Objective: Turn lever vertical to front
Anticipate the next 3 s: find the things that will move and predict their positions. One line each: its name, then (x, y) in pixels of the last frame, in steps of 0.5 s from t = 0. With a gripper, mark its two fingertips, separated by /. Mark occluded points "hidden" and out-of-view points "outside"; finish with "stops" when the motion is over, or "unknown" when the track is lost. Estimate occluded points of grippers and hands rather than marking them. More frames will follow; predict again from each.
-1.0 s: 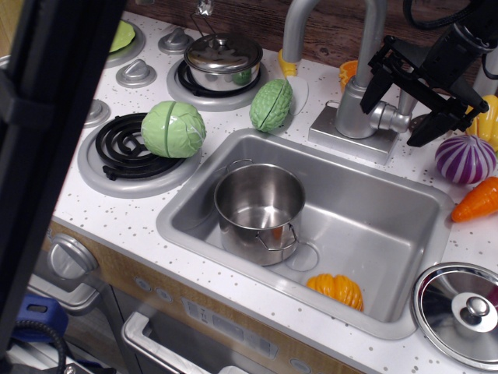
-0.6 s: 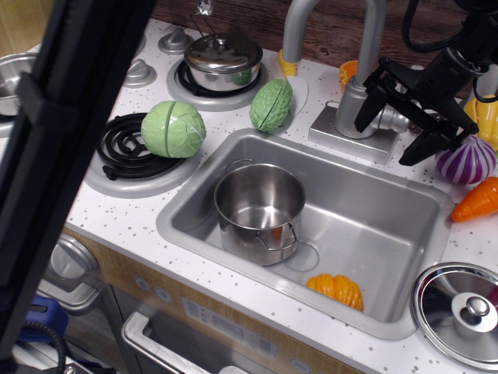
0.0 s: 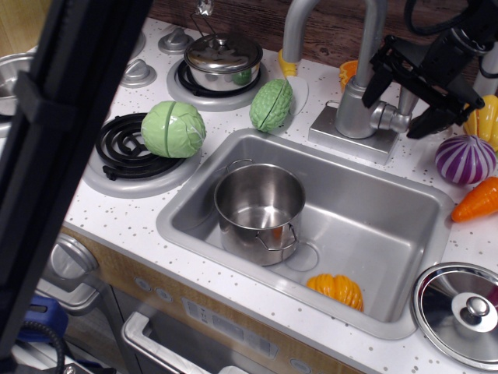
gray faucet lever: (406, 100) (406, 100) (406, 100) (406, 100) (405, 104) (400, 117) (391, 139)
black robot gripper: (366, 105)/(410, 136) (367, 88)/(409, 121) (382, 73)/(424, 105) (393, 82)/(420, 102) (391, 95)/(417, 111) (382, 120)/(409, 133) (370, 153)/(395, 166)

